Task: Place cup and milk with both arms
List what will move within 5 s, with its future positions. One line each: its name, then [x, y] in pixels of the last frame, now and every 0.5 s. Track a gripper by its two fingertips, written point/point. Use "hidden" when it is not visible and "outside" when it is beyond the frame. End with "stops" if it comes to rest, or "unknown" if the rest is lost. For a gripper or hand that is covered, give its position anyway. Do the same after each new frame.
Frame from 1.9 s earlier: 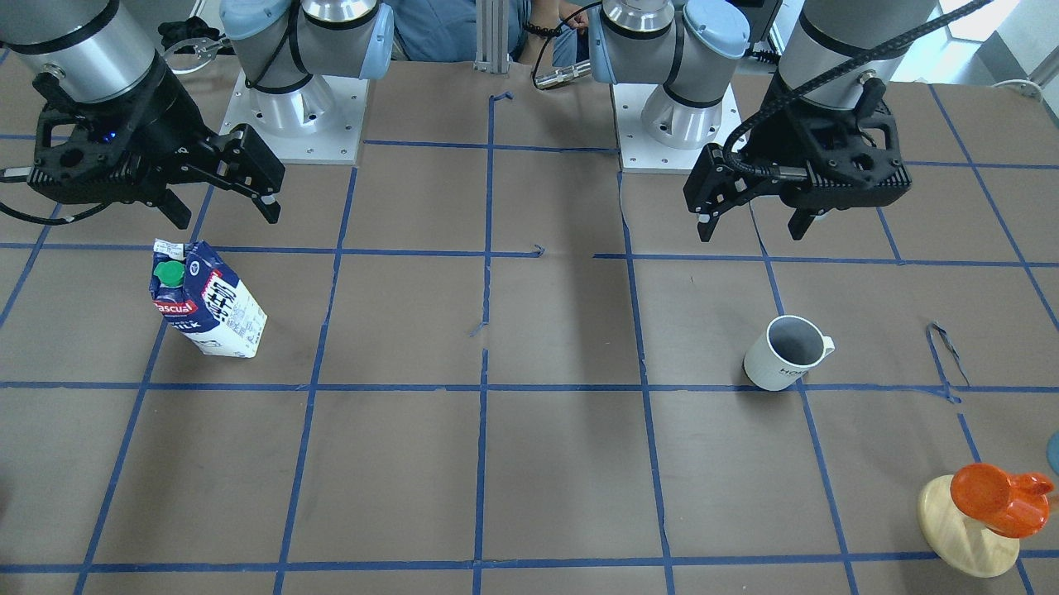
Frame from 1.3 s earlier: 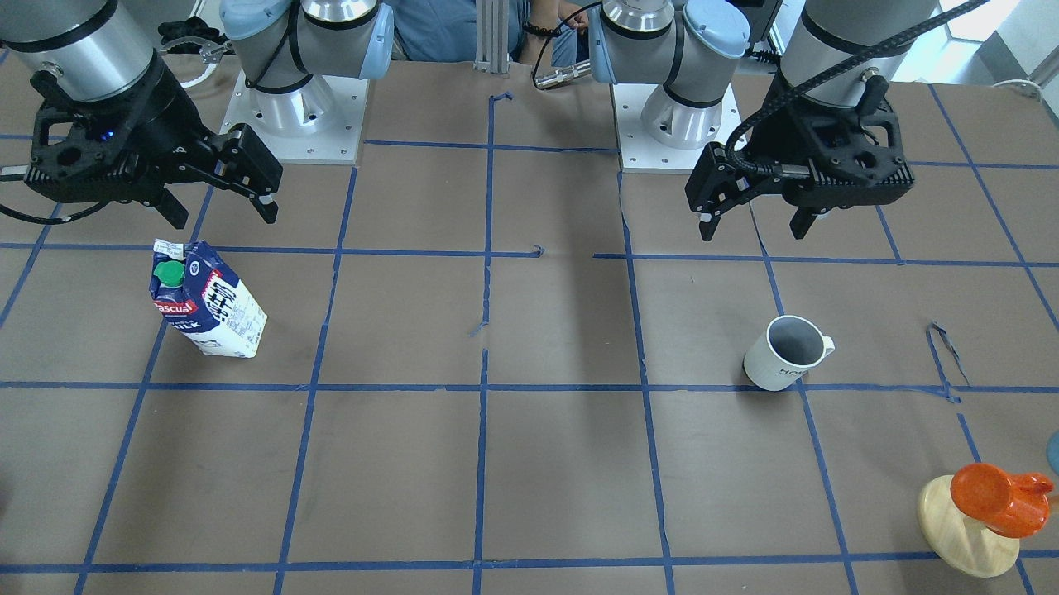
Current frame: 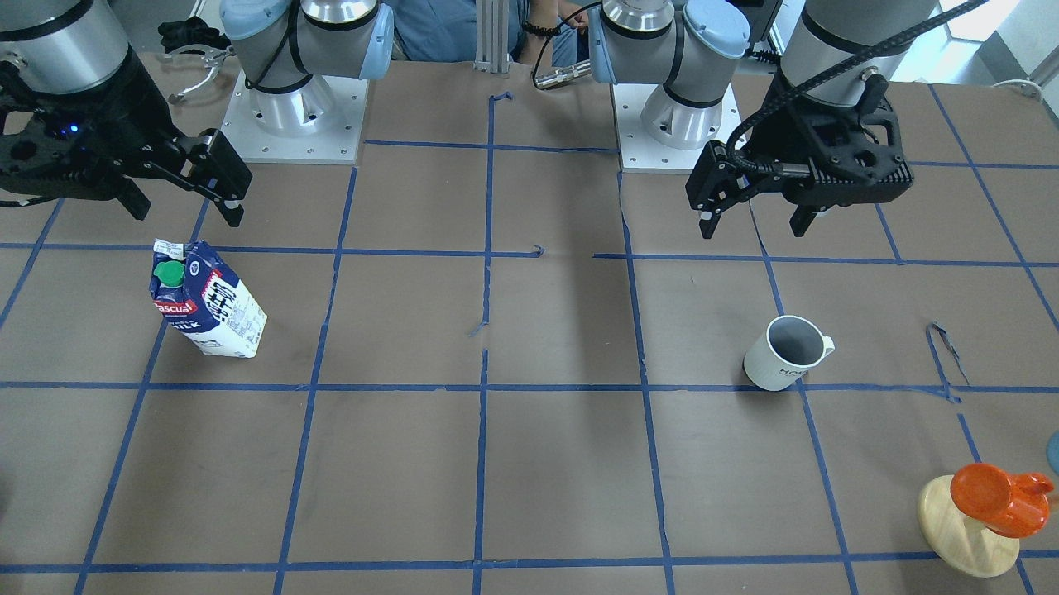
robot's left gripper: [791, 231]/[707, 233] [790, 231]/[707, 234] [788, 232]/[706, 234] [788, 232]/[706, 234] [788, 232]/[706, 234] [787, 232]/[705, 234] [788, 236]/[706, 238] [803, 252]/[721, 255] [802, 315]/[728, 313] [789, 350]/[730, 348] [768, 341]/[717, 340]
robot's right gripper: [235, 220]/[149, 213] [244, 218]/[160, 211] [251, 213]/[166, 207] [243, 213]/[157, 206] [247, 212]/[162, 206] [245, 212]/[160, 206] [251, 209]/[165, 203] [256, 210]/[170, 204] [256, 212]/[170, 206] [232, 214]/[145, 207] [158, 219]/[69, 218]

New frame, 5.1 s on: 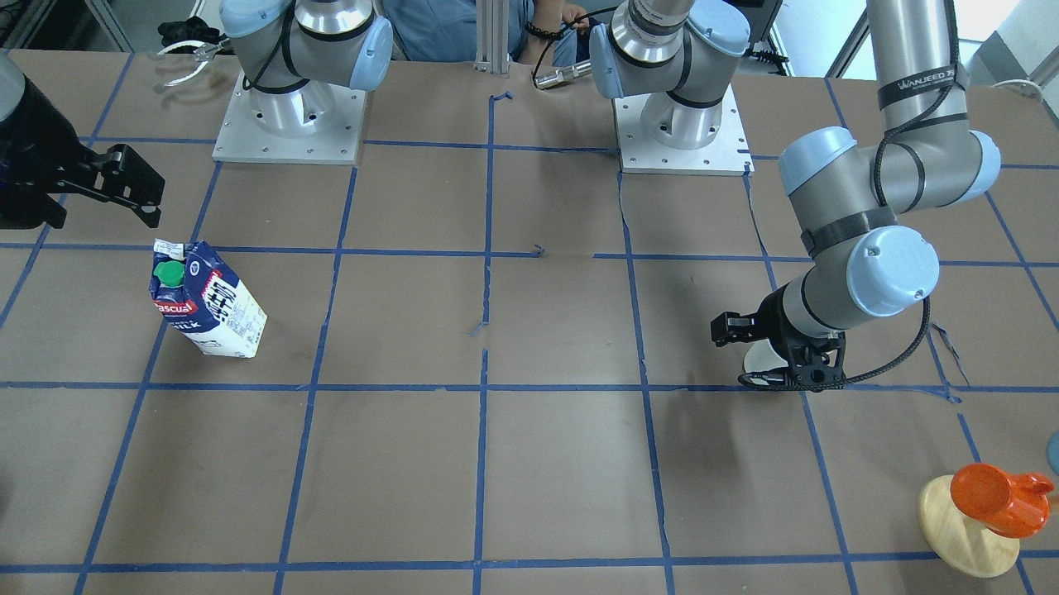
white mug: [786, 352] [780, 358] [743, 362] [629, 361] [515, 360] [503, 337] [491, 314] [485, 309] stops
robot's left gripper: [767, 341]/[718, 340] [755, 344]/[749, 344] [749, 355]/[746, 355] [628, 355]/[625, 356] [496, 352]/[493, 353] [452, 342]/[449, 344] [458, 307]/[456, 308] [471, 300]/[439, 312] [514, 283]/[447, 301] [639, 254]/[560, 255] [740, 208]/[658, 203]
robot's right gripper: [152, 220]/[64, 220] [130, 222]/[45, 221] [127, 221]/[42, 222] [138, 232]/[55, 234] [154, 250]/[75, 253] [165, 269]/[91, 273] [174, 278]/[102, 282] [191, 287]/[122, 291] [200, 294]/[134, 294] [201, 289]/[141, 288] [184, 288]/[156, 287]

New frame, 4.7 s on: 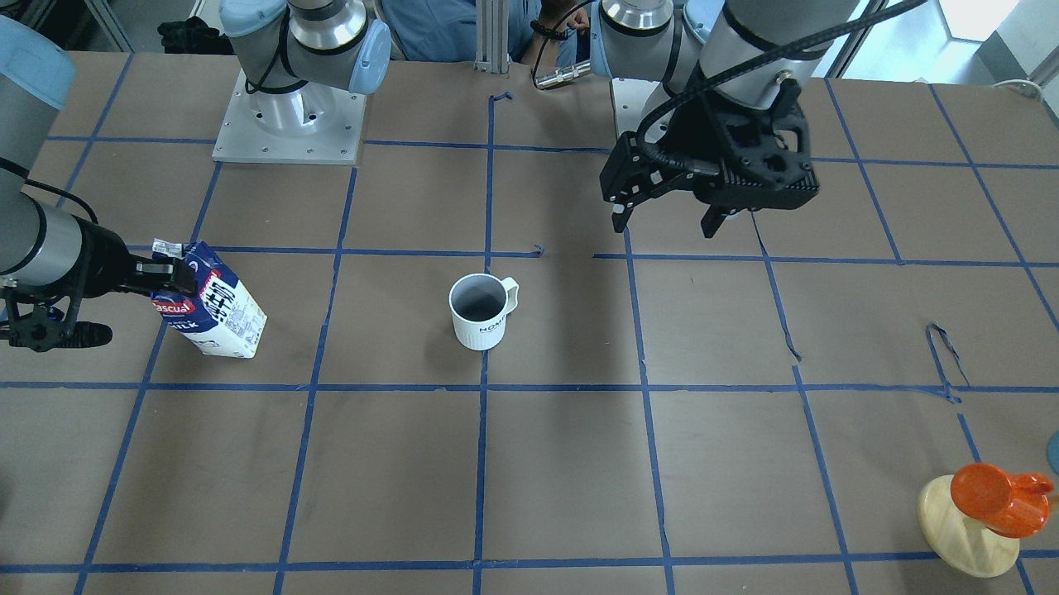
blue and white milk carton: [209, 301] [218, 304] [227, 307] [256, 313] [313, 322] [369, 332] [400, 331] [411, 324] [419, 319] stops
robot's left gripper: [697, 232]/[616, 228] [757, 202]/[675, 198] [786, 212]/[702, 208] [784, 215]/[700, 210] [786, 211]/[702, 206] [787, 210]/[703, 205] [787, 209]/[704, 205] stops
robot's right gripper: [195, 288]/[151, 288] [176, 287]/[151, 286] [180, 285]/[155, 285] [238, 293]/[213, 293] [313, 305]/[288, 305] [388, 314]/[362, 315] [417, 300]/[392, 302] [419, 293]/[395, 295] [426, 293]/[378, 297] [370, 290]/[293, 291] [284, 243]/[196, 241]

